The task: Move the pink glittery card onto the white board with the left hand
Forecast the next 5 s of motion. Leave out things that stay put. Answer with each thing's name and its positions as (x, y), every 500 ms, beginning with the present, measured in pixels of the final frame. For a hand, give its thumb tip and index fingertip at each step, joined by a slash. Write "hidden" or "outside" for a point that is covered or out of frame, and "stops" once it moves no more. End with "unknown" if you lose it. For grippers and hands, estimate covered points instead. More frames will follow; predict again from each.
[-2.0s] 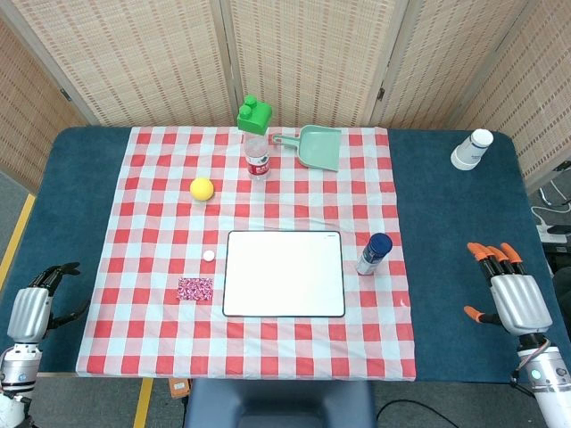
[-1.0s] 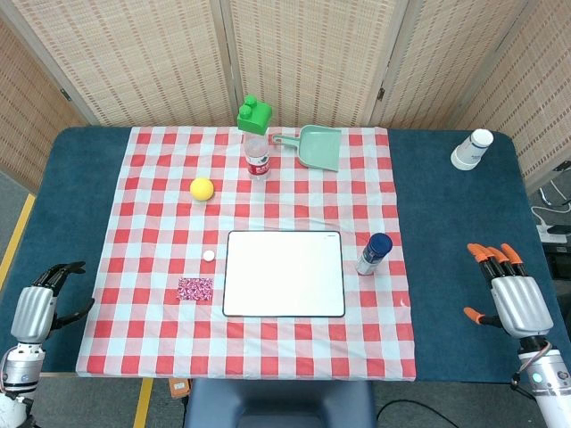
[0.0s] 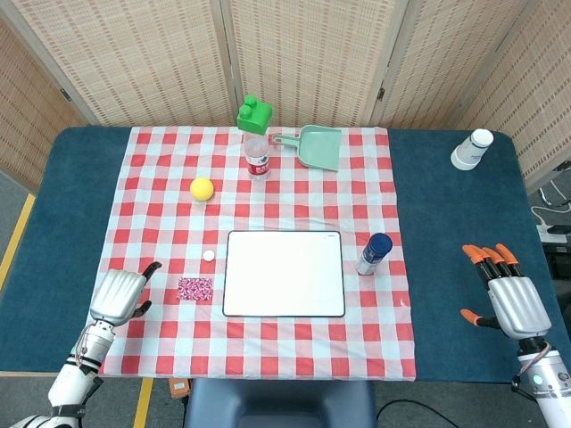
pink glittery card: (195, 289) (195, 289) (195, 289) (195, 289) (195, 289) (195, 289) (195, 289) (195, 289) (196, 289) (229, 281) (266, 277)
left robot hand: (150, 302)/(161, 265) (173, 305)/(178, 271) (189, 304)/(190, 276) (196, 305)/(198, 276) (200, 304)/(204, 275) (198, 305)/(203, 275) (194, 303)/(198, 276) (193, 301)/(197, 276) (194, 300)/(198, 275) (224, 294)/(231, 267) (260, 290)/(268, 263)
right robot hand: (461, 311)/(463, 246) (461, 311)/(463, 246) (463, 310)/(466, 245) (465, 309)/(469, 243) (466, 308)/(470, 243) (467, 308)/(471, 243) (466, 308)/(470, 243) (466, 308)/(470, 243) (467, 308)/(471, 242) (468, 307)/(473, 241) (471, 307)/(477, 241)

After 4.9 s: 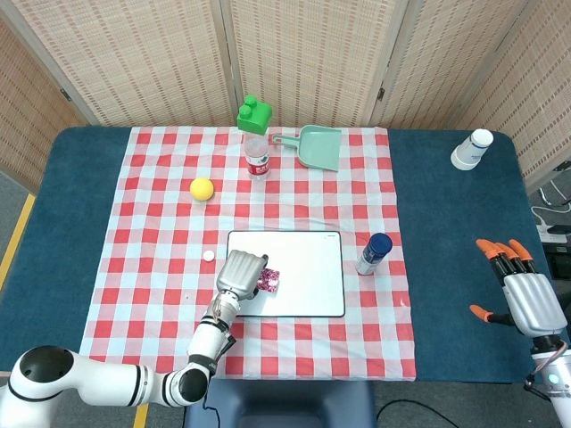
pink glittery card: (262, 278) (279, 274) stops
small round white magnet: (209, 256) (209, 256) hidden hidden (209, 256) (209, 256) (209, 256) (209, 256) (209, 256) (210, 255) (244, 258)
left robot hand: (257, 291)/(264, 264) (274, 285)/(283, 259) (250, 275)/(258, 243) (218, 264)/(225, 231) (208, 263)/(213, 236) (208, 264)/(211, 241) (207, 265)/(212, 244) (208, 264)/(212, 244) (208, 262)/(211, 245) (209, 261)/(211, 246) (242, 265)/(247, 249)

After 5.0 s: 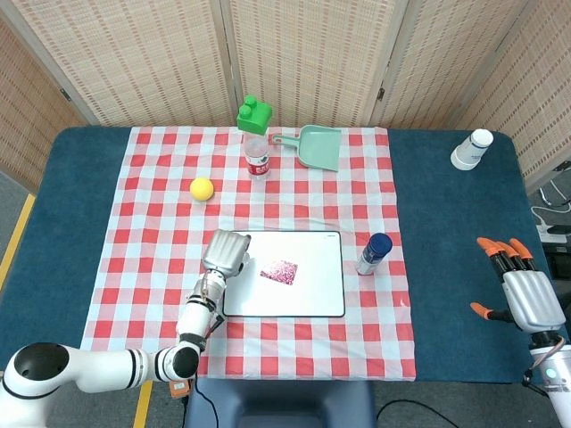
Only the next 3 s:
small round white magnet: (244, 258) (280, 273) (286, 272) stops
left robot hand: (242, 265)/(247, 249) (277, 280)/(284, 264) (283, 280)/(290, 263) (283, 278)/(290, 260) (275, 273)/(283, 245) (238, 263)/(241, 232) (170, 272)/(164, 224)
right robot hand: (471, 304)/(477, 239) (476, 305)/(485, 239) (477, 304)/(486, 238) (479, 304)/(488, 237) (479, 304)/(489, 237) (477, 306)/(486, 239) (470, 309)/(476, 243)

